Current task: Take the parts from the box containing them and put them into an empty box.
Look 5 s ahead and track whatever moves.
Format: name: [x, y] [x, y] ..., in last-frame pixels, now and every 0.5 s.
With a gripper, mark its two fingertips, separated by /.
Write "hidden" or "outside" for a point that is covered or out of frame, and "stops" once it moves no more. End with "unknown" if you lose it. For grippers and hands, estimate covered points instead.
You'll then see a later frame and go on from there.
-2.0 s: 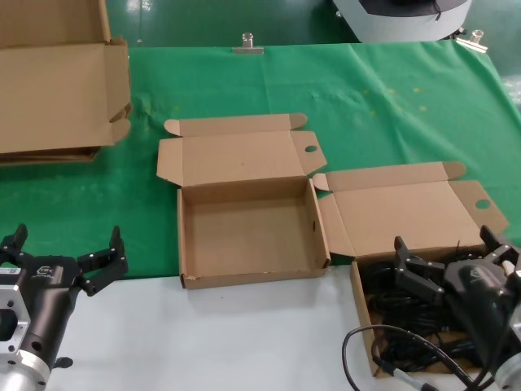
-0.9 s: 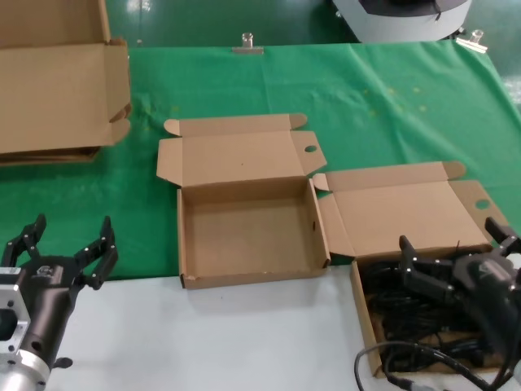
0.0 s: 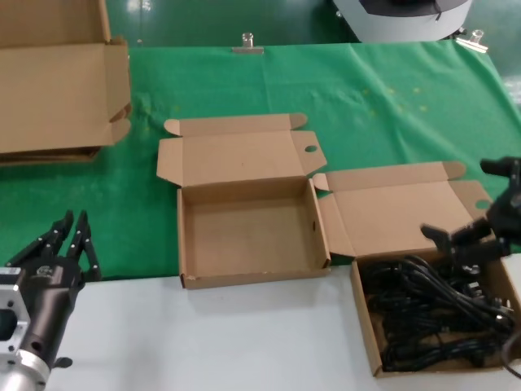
bundled black power cord: [456, 296] [456, 296] [456, 296] [456, 296] [456, 297] [453, 298] [447, 290] [433, 250] [378, 207] [298, 192] [257, 206]
robot's right gripper: [422, 223]/[479, 160] [480, 300]/[510, 222] [491, 339]/[507, 257] [471, 348]/[484, 270] [454, 336]/[467, 273] [453, 318]/[460, 286] [450, 303]/[453, 289] [447, 260]/[449, 248] [392, 207]/[394, 195] [308, 197]/[309, 185] [262, 209]/[263, 198]

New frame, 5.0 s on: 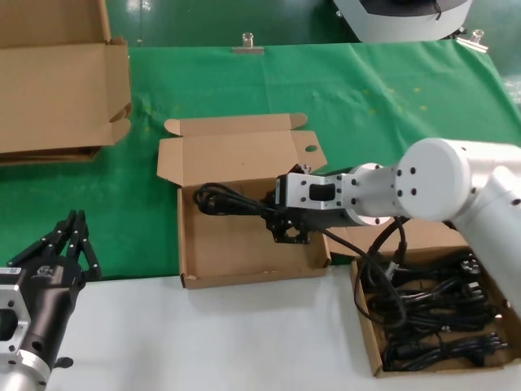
bundled black power cord: [254, 207] [252, 219] [254, 224] stops
robot's left gripper: [83, 230]/[91, 230] [83, 230]/[91, 230] [83, 230]/[91, 230] [83, 230]/[91, 230] [83, 230]/[91, 230] [83, 230]/[91, 230] [81, 230]/[92, 230] [72, 231]/[100, 232] [53, 235]/[115, 237] [43, 238]/[122, 241] [38, 240]/[125, 244]
robot's right gripper: [262, 210]/[262, 199] [259, 222]/[260, 211] [261, 225]/[261, 213] [260, 230]/[260, 208] [280, 208]/[291, 159] [320, 167]/[363, 106] [326, 170]/[377, 105] [312, 180]/[369, 121] [314, 188]/[379, 137] [334, 198]/[408, 159] [369, 215]/[449, 191]

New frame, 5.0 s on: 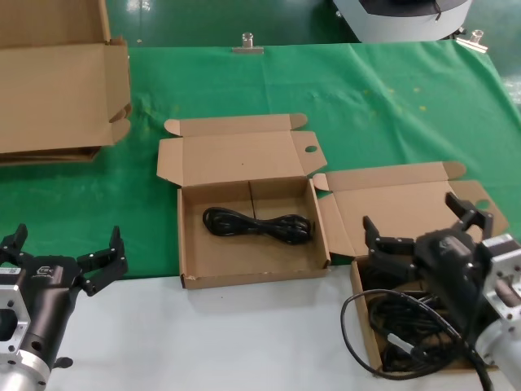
robot's right gripper: [372, 217]/[452, 194] [405, 239]/[488, 228] stops

